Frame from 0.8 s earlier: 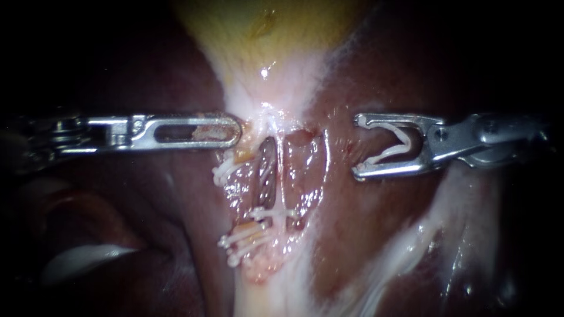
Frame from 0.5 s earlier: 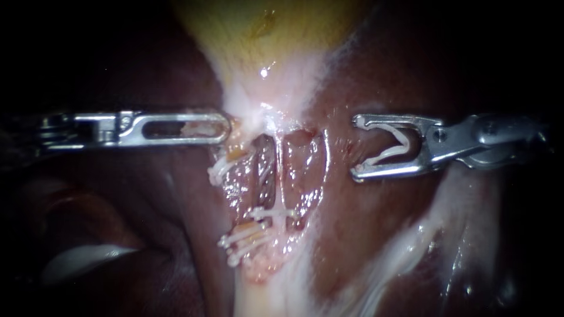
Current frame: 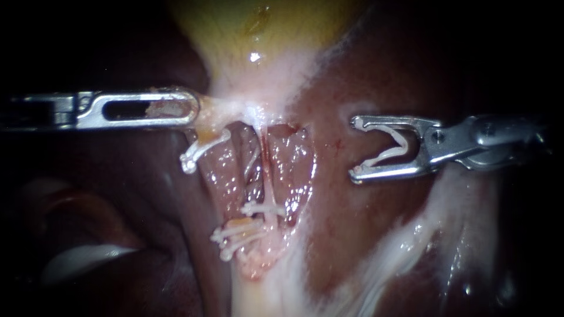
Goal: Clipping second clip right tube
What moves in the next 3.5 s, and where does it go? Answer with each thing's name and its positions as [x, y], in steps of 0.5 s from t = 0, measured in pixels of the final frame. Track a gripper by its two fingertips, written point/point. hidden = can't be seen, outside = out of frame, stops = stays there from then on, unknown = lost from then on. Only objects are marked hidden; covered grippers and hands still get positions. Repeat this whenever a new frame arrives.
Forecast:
white surgical clip: [382, 147] [335, 179] [304, 191] [284, 195] [275, 199] [265, 208] [258, 219] [262, 213]
left gripper: [199, 106]/[195, 110] [199, 111]/[195, 114] [201, 113]/[196, 117] [202, 115]/[198, 118] stops
right gripper: [352, 122]/[350, 177] [307, 155]/[301, 208] [279, 170]/[271, 219] [263, 176]/[254, 222] [255, 181]/[248, 225] [241, 192]/[236, 234] [230, 206]/[233, 245] [234, 209]/[234, 221]

